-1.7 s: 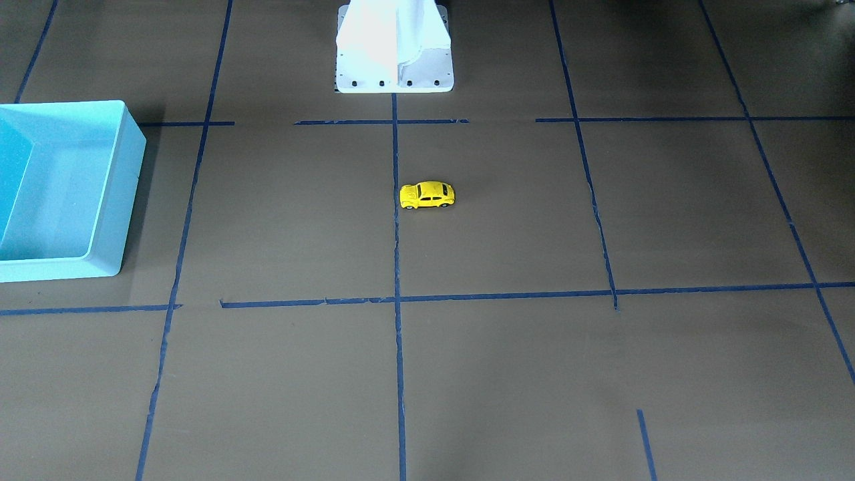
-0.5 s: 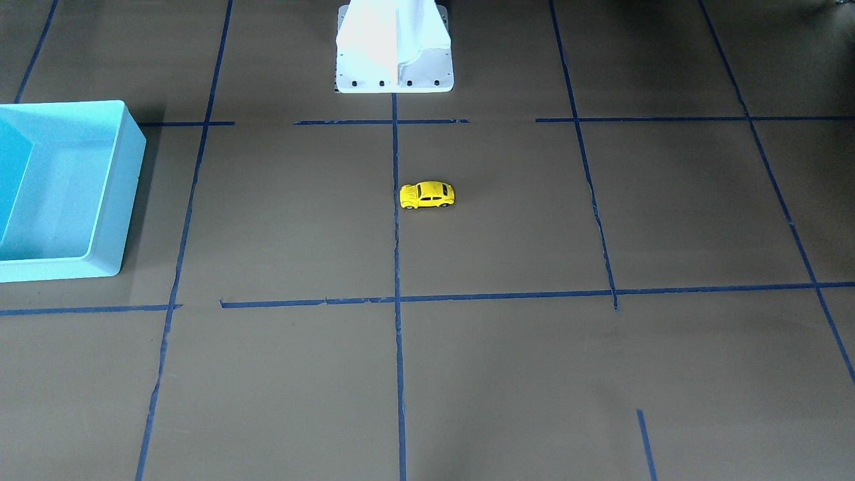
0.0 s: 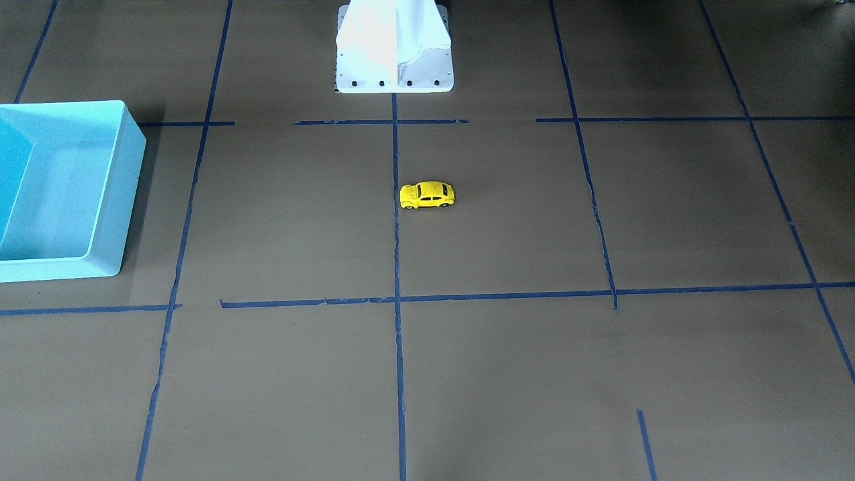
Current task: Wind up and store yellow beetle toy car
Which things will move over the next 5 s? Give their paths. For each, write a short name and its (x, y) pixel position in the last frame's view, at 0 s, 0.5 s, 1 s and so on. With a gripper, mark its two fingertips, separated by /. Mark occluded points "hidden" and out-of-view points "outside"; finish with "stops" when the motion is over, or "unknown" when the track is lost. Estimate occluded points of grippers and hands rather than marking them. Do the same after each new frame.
robot's left gripper: outside outside outside outside outside/(802, 118) (750, 150)/(692, 122) (626, 147)/(584, 110) (540, 132)/(515, 94) (473, 147)/(460, 110) (451, 170)/(441, 132) (438, 186)/(430, 149)

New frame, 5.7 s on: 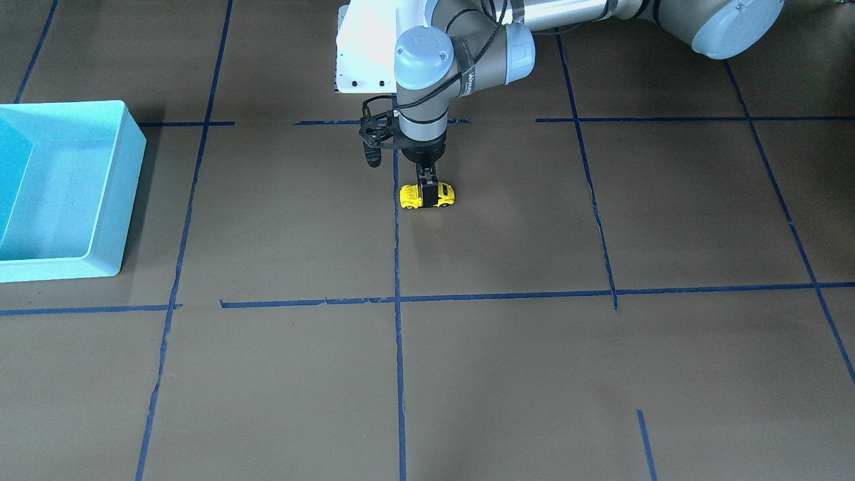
yellow beetle toy car: (427, 195) (427, 195) (427, 195) (428, 195) (430, 194) (431, 194) (428, 198) (424, 205) (424, 211) (434, 214) (453, 216)
robot's left gripper: (426, 206)/(419, 169) (419, 215)/(412, 178) (414, 216)/(408, 179) (413, 214)/(408, 178) (412, 211)/(407, 179) (413, 206)/(411, 186) (413, 209)/(410, 188) (405, 216)/(404, 194) (405, 221)/(404, 200) (414, 224)/(413, 203) (429, 228)/(428, 208)

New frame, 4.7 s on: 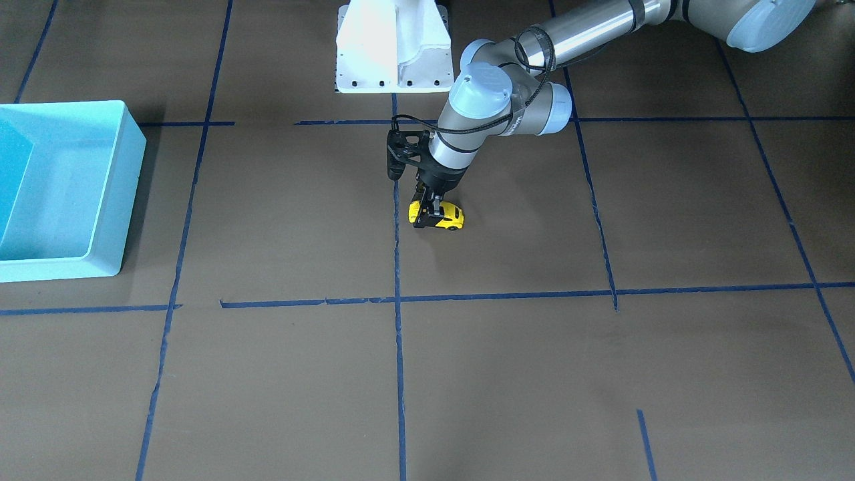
yellow beetle toy car: (437, 215) (462, 217) (486, 219) (505, 221) (460, 221) (288, 217) (173, 215) stops
robot's left gripper: (418, 225)/(416, 205) (438, 230)/(437, 210) (471, 232)/(468, 211) (512, 234)/(508, 211) (528, 240)/(520, 203) (532, 242)/(523, 203) (573, 241)/(557, 198) (606, 218)/(582, 174) (658, 205)/(624, 163) (784, 219)/(731, 195) outside/(831, 194)

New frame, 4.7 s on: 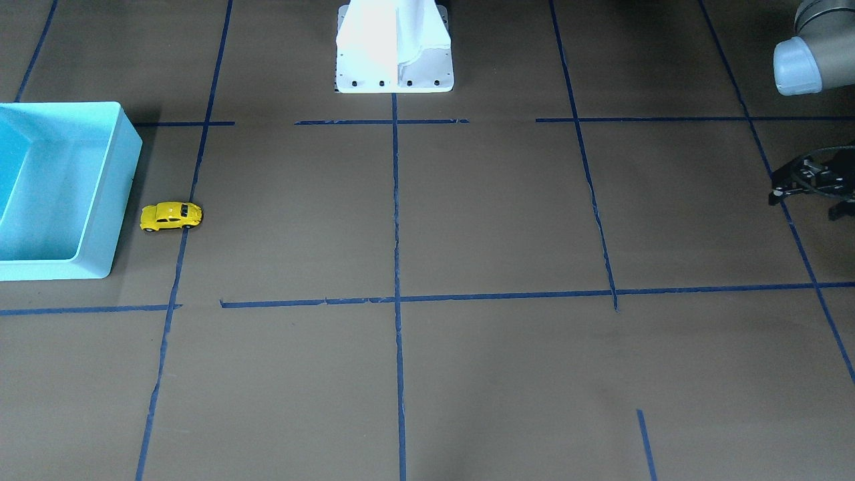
yellow beetle toy car: (171, 215) (171, 215) (171, 215) (171, 215) (171, 215) (171, 215) (171, 215) (171, 215) (172, 216) (174, 218) (122, 202)
robot's left gripper: (822, 216)/(767, 200) outside outside outside outside outside stops
robot's right gripper: outside outside (91, 172)/(40, 208) (153, 169)/(123, 208) (176, 179)/(156, 218) (173, 184)/(158, 224) (167, 191)/(153, 231) (171, 198)/(157, 236) (175, 205)/(165, 236) (174, 209)/(168, 229) (111, 173)/(100, 194)

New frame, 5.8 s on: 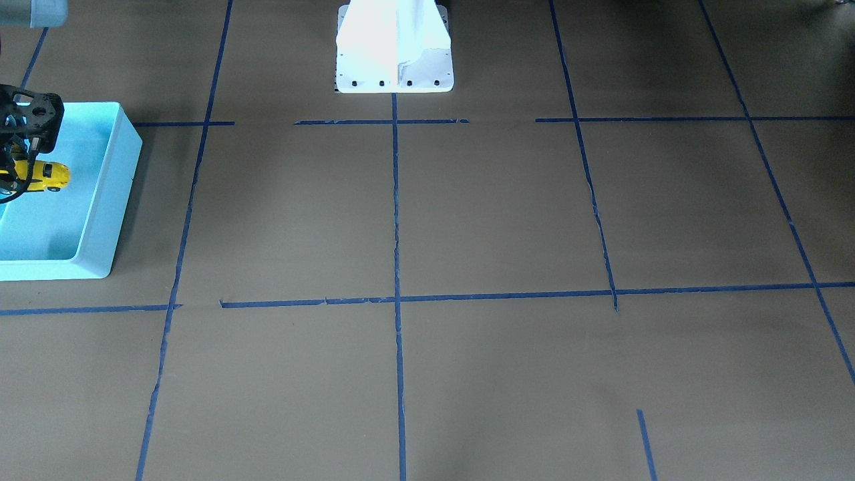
yellow beetle toy car: (36, 176) (39, 192) (42, 207) (46, 212) (50, 211) stops
robot's right gripper: (33, 173)/(27, 195) (39, 192)/(32, 213) (44, 204)/(37, 225) (53, 205)/(46, 225) (59, 203)/(53, 224) (62, 202)/(55, 224) (65, 189)/(52, 231) (36, 168)/(13, 213) outside outside outside

